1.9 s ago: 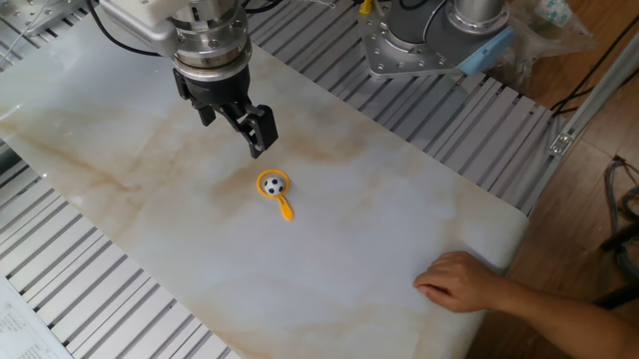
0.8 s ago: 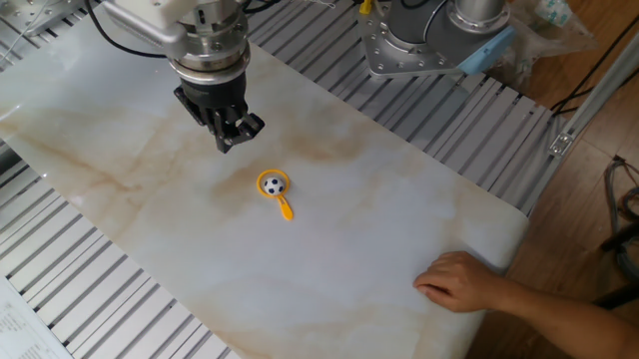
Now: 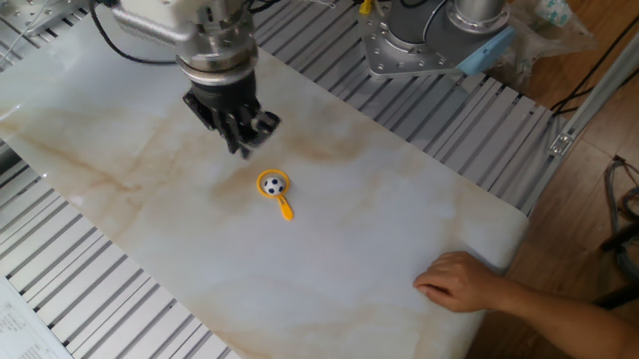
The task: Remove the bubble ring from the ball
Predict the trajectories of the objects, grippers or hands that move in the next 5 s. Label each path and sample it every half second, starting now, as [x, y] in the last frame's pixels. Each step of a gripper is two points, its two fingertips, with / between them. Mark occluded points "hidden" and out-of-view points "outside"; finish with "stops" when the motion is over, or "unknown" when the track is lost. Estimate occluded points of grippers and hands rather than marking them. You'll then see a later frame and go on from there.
gripper: [251, 151]/[231, 142] [289, 172]/[263, 169] [310, 179]/[281, 180] [310, 181]/[282, 183] [308, 178]/[283, 180] [306, 175]/[282, 176] [308, 168]/[279, 170] [307, 186]/[280, 188] [303, 196]/[278, 198] [300, 201]/[276, 203] [298, 204]/[276, 206]

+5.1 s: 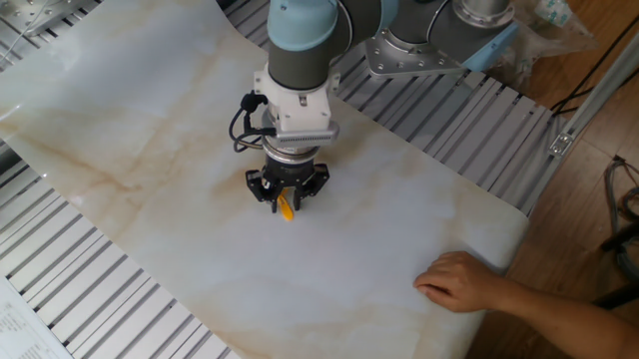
yellow bubble ring with handle: [277, 192] [277, 192] [280, 192] [285, 192] [284, 187] [281, 179] [266, 170] [250, 161] [247, 164] [249, 172] [250, 180]
gripper: [298, 205]/[275, 207] [296, 207]/[275, 209] [296, 209]/[277, 211] [292, 210]/[285, 211] [288, 206]/[287, 206] [287, 194]/[286, 194] [262, 179]/[262, 178] [235, 176]/[235, 176] [238, 179]/[231, 175] stops

